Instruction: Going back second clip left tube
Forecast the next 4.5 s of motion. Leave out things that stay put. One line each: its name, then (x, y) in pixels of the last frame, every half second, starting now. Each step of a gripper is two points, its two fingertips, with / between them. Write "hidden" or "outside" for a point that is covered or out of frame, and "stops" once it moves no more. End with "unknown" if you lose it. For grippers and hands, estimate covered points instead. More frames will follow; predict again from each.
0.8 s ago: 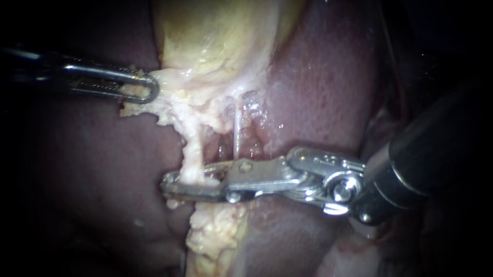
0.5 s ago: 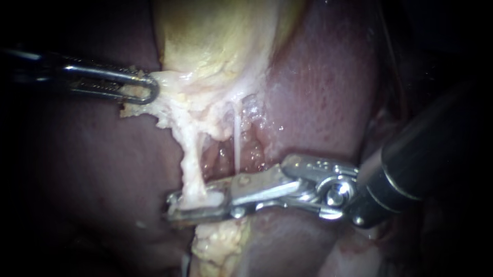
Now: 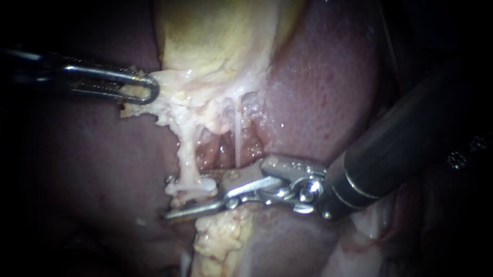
white surgical clip: (192, 185) (200, 176) (202, 173) (206, 174) (207, 177) (206, 180) (197, 178) (199, 177) (202, 177) (203, 177)
thick whitish tissue tube: (190, 165) (196, 160) (200, 159) (203, 159) (203, 161) (201, 161) (194, 161) (195, 161) stops
right gripper: (167, 181)/(165, 217) (175, 168)/(172, 205) (181, 161)/(177, 197) (189, 159)/(190, 193) (188, 163)/(188, 202) (183, 168)/(182, 210) (174, 172)/(173, 211) (211, 161)/(211, 203) (248, 149)/(250, 195) (278, 139)/(280, 188)

